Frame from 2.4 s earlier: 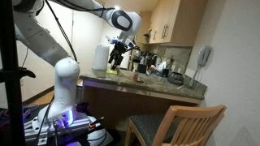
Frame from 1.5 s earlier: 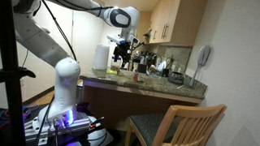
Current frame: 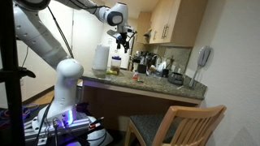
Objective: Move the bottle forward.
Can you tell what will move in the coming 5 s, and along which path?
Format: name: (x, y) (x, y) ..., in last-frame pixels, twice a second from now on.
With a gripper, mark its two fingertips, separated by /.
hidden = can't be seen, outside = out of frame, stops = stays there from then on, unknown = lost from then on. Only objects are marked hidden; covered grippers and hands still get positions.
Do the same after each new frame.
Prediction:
gripper: (126, 53)/(120, 49) (131, 58)/(126, 54) (137, 63)/(132, 60) (138, 66)/(134, 62) (142, 68)/(138, 65) (140, 70)/(136, 66) (140, 70)/(136, 66) (139, 70)/(135, 67) stops

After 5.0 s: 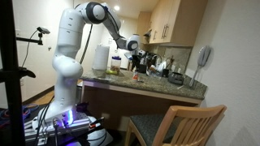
small bottle with orange and white label: (136, 76) (136, 76) (136, 76) (136, 76) (136, 76) (136, 76) (136, 76) (134, 75) (132, 69) (124, 61) (114, 57)
gripper: (137, 71)/(134, 68) (138, 66)/(134, 64) (136, 64)/(132, 61) (136, 77)/(133, 73) (137, 77)/(133, 74) (138, 77)/(134, 74) (138, 77)/(136, 74) (137, 77)/(136, 75) (130, 71)/(128, 69) (129, 61)/(126, 58) (115, 59)/(112, 56)

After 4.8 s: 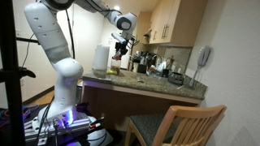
small bottle with orange and white label: (118, 56) (111, 58) (110, 60) (111, 61) (109, 62) (107, 62) (105, 61) (105, 61) (105, 61) (105, 54) (102, 42)
gripper: (120, 58)/(117, 55) (114, 60)/(111, 57) (110, 63)/(106, 60) (113, 63)/(109, 61) (112, 63)/(108, 62) (110, 63)/(106, 61) (107, 62)/(103, 61) (106, 63)/(102, 61) (107, 62)/(103, 61) (108, 55)/(104, 55) (105, 42)/(100, 42)

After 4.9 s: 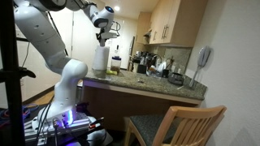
small bottle with orange and white label: (102, 42) (100, 43) (97, 45) (96, 54) (95, 63) (95, 66) (95, 67) (95, 68) (94, 69) (94, 70) (92, 70)
gripper: (105, 42)/(100, 42) (104, 44)/(99, 44) (100, 45)/(95, 43) (99, 44)/(94, 43) (97, 62)/(92, 60) (99, 68)/(94, 67) (99, 68)/(94, 68) (98, 68)/(93, 68) (97, 70)/(92, 69) stops

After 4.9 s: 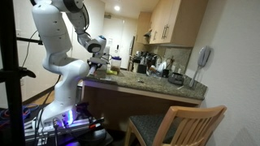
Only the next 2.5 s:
gripper: (96, 70)/(91, 69) (96, 70)/(88, 68) (96, 70)/(87, 68) (97, 69)/(88, 67) (97, 67)/(88, 66) (100, 65)/(92, 64)

